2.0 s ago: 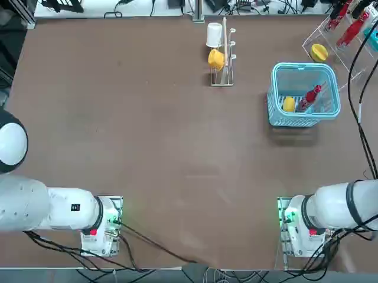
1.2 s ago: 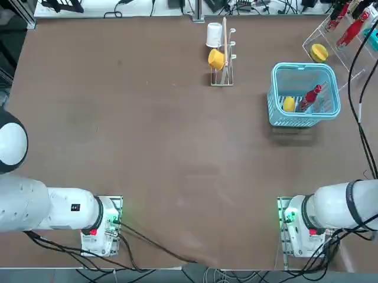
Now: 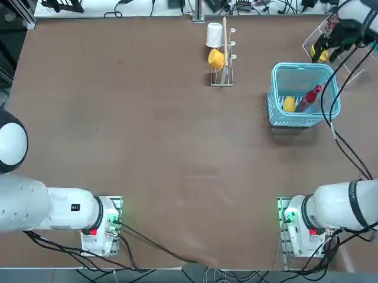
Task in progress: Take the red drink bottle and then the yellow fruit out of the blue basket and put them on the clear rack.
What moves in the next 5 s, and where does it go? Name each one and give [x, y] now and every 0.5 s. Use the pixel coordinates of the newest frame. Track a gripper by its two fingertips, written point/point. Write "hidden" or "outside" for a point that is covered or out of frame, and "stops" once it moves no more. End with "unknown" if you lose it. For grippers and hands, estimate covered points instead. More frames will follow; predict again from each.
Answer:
red drink bottle: [308, 99] [308, 99] [308, 99] [308, 99] [308, 99] [308, 100] [309, 99] [314, 91] [328, 68] [334, 56] [340, 44]
right gripper: [314, 61]/[331, 61] [313, 75]/[330, 74] [310, 86]/[327, 85] [310, 90]/[325, 89] [311, 90]/[322, 90] [311, 91]/[320, 91] [312, 90]/[320, 90] [318, 80]/[326, 80] [333, 55]/[342, 54] [339, 43]/[347, 42] [345, 32]/[353, 30]

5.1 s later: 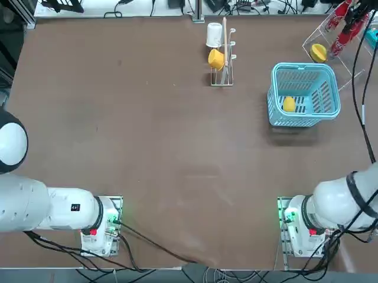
red drink bottle: [342, 41] [341, 42] [357, 44] [366, 43] [366, 50] stops
right gripper: [346, 29]/[354, 27] [345, 31]/[353, 29] [361, 34]/[370, 31] [372, 32]/[377, 32] [372, 40]/[377, 40] [371, 42]/[377, 42] [370, 45]/[377, 44] [369, 44]/[376, 44] [371, 34]/[377, 36] [367, 26]/[374, 29] [347, 24]/[362, 20]

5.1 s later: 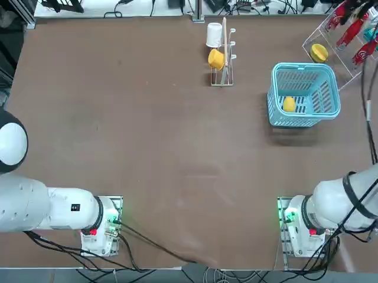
right gripper: [342, 23]/[359, 18] [318, 47]/[335, 44] [301, 69]/[317, 68] [290, 82]/[307, 81] [284, 92]/[300, 90] [282, 98]/[297, 96] [282, 101]/[296, 100] [281, 102]/[296, 101] [281, 103]/[296, 102] stops

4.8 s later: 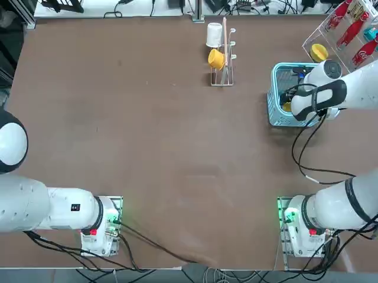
yellow lemon: [289, 106] [289, 106] [289, 106] [295, 97] [305, 83] [316, 70] [326, 60] [335, 50] [336, 56] [337, 62] [338, 68]
right gripper: [282, 105]/[295, 104] [282, 105]/[295, 104] [282, 104]/[295, 104] [288, 94]/[302, 93] [296, 80]/[312, 78] [307, 69]/[324, 65] [316, 61]/[334, 54] [325, 54]/[344, 43] [327, 58]/[345, 50] [329, 63]/[345, 56] [330, 67]/[346, 62]

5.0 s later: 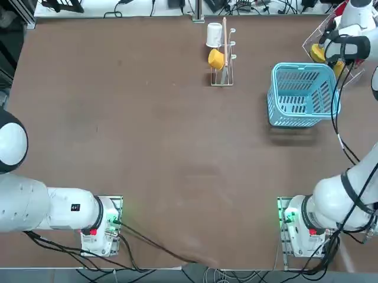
right gripper: [330, 67]/[346, 62] [331, 71]/[346, 67] [331, 71]/[346, 67] [330, 71]/[348, 66] [328, 65]/[347, 56] [327, 51]/[347, 43] [327, 34]/[347, 28] [327, 18]/[347, 13] [326, 15]/[347, 11] [324, 15]/[347, 13] [327, 24]/[350, 23]

